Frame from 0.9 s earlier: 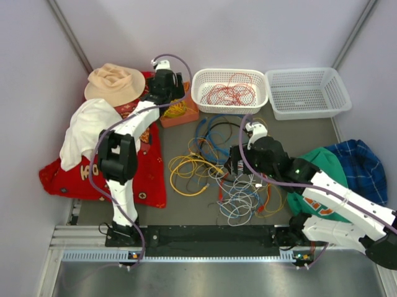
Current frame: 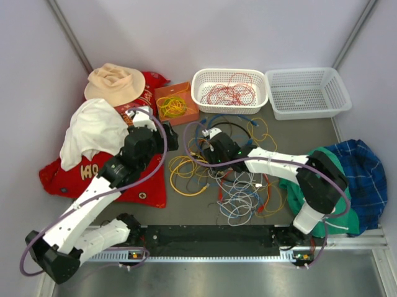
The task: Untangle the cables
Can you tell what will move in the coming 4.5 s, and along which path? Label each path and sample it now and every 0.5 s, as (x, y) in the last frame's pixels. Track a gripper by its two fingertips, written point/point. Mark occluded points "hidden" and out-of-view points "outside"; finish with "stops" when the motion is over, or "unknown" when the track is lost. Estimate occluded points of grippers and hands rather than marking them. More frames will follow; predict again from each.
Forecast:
thick yellow cable: (194, 177) (194, 175) (196, 149) (211, 146) (216, 148) (211, 129) (189, 104) (172, 93) (175, 104) (179, 104)
thin yellow wire: (188, 161) (188, 161) (176, 155) (173, 155) stops
robot's left gripper: (154, 137)/(176, 134) (151, 145)/(173, 142) (150, 144)/(171, 141) (164, 125)/(184, 130) (182, 122)/(200, 132) (193, 125)/(193, 125) (169, 88)/(169, 88) (152, 82)/(152, 82) (155, 96)/(155, 96) (161, 103)/(161, 103)
robot's right gripper: (210, 168)/(218, 164) (215, 170)/(217, 170) (222, 149)/(222, 149) (242, 144)/(242, 144) (247, 146)/(247, 146) (239, 149)/(256, 142) (240, 152)/(262, 145) (240, 155)/(261, 147) (236, 156)/(256, 147) (234, 156)/(254, 147)

